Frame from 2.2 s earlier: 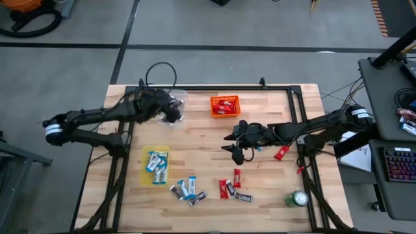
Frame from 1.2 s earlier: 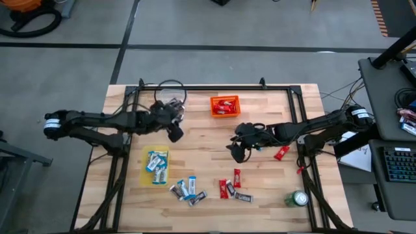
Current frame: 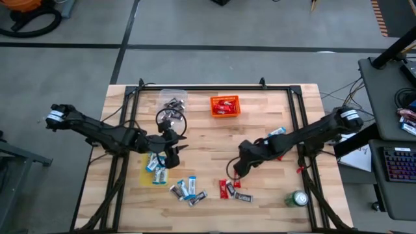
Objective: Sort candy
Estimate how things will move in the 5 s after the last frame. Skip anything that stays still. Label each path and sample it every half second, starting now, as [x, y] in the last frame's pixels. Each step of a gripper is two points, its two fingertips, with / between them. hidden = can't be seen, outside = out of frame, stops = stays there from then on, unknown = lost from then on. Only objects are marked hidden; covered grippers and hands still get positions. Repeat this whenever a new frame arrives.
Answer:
red candy bar: [237, 178] [237, 178] [239, 178] hidden hidden hidden [229, 101] stops
robot's right gripper: [239, 169]/[244, 164] [236, 177]/[241, 171] [236, 176]/[237, 174] [231, 158]/[231, 158] [226, 104]/[226, 104] [229, 100]/[230, 99] [226, 103]/[230, 100] [245, 137]/[248, 133] [260, 144]/[260, 138] [266, 146]/[264, 140] [260, 147]/[260, 143]

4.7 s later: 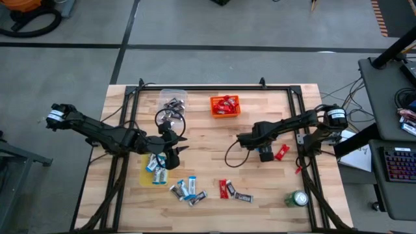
blue and white candy bar: [263, 144] hidden [229, 147] [219, 155] [208, 163] [197, 169] [182, 166] [167, 163] hidden hidden hidden
robot's left gripper: [187, 140]/[188, 146] [188, 140]/[189, 146] [190, 146]/[190, 152] [190, 153]/[189, 160] [201, 166]/[199, 173] [202, 172]/[201, 176] [181, 166]/[181, 167] [149, 158]/[149, 159] [149, 154]/[151, 159] [162, 155]/[164, 160] [172, 159]/[172, 165]
robot's right gripper: [264, 147]/[262, 141] [258, 145]/[258, 144] [227, 153]/[227, 152] [206, 165]/[206, 165] [199, 169]/[199, 169] [199, 168]/[198, 168] [197, 154]/[195, 147] [198, 154]/[197, 146] [204, 154]/[204, 146] [233, 145]/[237, 140] [275, 150]/[280, 145]

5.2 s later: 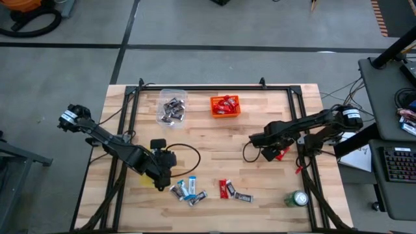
red candy bar: [281, 153] [281, 154] [274, 151] [252, 144] [234, 133] [224, 116] [218, 105] [218, 106] stops
robot's left gripper: [172, 159]/[173, 165] [172, 157]/[173, 163] [173, 157]/[173, 163] [178, 159]/[179, 165] [181, 169]/[181, 175] [182, 164]/[183, 170] [182, 162]/[184, 168] [182, 162]/[184, 168] [182, 163]/[184, 168] [190, 174]/[191, 179] [195, 179]/[198, 184]
robot's right gripper: [280, 152]/[285, 147] [278, 152]/[284, 149] [277, 156]/[282, 154] [266, 152]/[266, 152] [224, 133]/[224, 133] [218, 104]/[219, 104] [219, 104]/[220, 104] [217, 105]/[222, 101] [212, 108]/[217, 103] [208, 132]/[211, 125] [208, 135]/[210, 127]

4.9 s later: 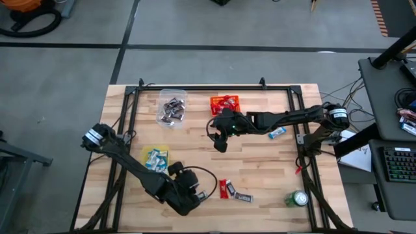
robot's left gripper: [195, 179]/[198, 184] [191, 177]/[194, 182] [190, 174]/[195, 177] [189, 176]/[195, 180] [188, 177]/[193, 182] [190, 179]/[192, 181] [192, 168]/[192, 168] [190, 180]/[191, 181] [189, 178]/[193, 183] [191, 178]/[193, 180] [193, 176]/[193, 177]

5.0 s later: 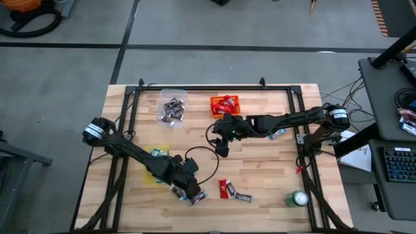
blue and white candy bar: [192, 187] [172, 170] [164, 163] hidden hidden hidden hidden hidden hidden hidden hidden
dark brown candy bar: [243, 197] [243, 197] [243, 197] [243, 197] [243, 197] [243, 197] [242, 196] [242, 195] [222, 161] [202, 132] [189, 124]
robot's left gripper: [193, 176]/[193, 177] [161, 154]/[161, 154] [155, 148]/[157, 152] [179, 161]/[179, 167] [181, 160]/[181, 166] [182, 161]/[181, 166] [183, 161]/[182, 167] [183, 161]/[183, 167] [183, 160]/[182, 166] [172, 149]/[173, 155] [163, 142]/[165, 148]
robot's right gripper: [210, 141]/[212, 133] [210, 141]/[212, 134] [210, 142]/[213, 135] [221, 174]/[223, 167] [245, 195]/[247, 187] [244, 201]/[245, 192] [243, 200]/[244, 191] [244, 196]/[244, 195] [228, 168]/[228, 168] [198, 124]/[198, 124] [174, 107]/[174, 106]

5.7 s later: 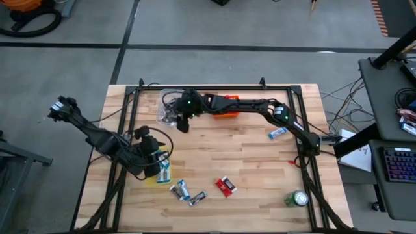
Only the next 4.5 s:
dark brown candy bar: [198, 198] [198, 198] [198, 198] [198, 198] [198, 198] [198, 198] [198, 197] [198, 188] [191, 146] [187, 122]
robot's left gripper: [165, 145]/[167, 151] [170, 155]/[171, 161] [176, 161]/[177, 167] [181, 163]/[182, 169] [180, 161]/[180, 167] [180, 159]/[181, 166] [180, 160]/[181, 166] [179, 159]/[180, 166] [171, 152]/[172, 159] [168, 149]/[169, 155]
robot's right gripper: [172, 119]/[174, 112] [187, 144]/[187, 136] [213, 171]/[212, 163] [215, 184]/[212, 175] [204, 193]/[202, 185] [204, 200]/[201, 192] [203, 197]/[202, 195] [203, 193]/[203, 190] [194, 147]/[194, 145] [189, 113]/[190, 112]

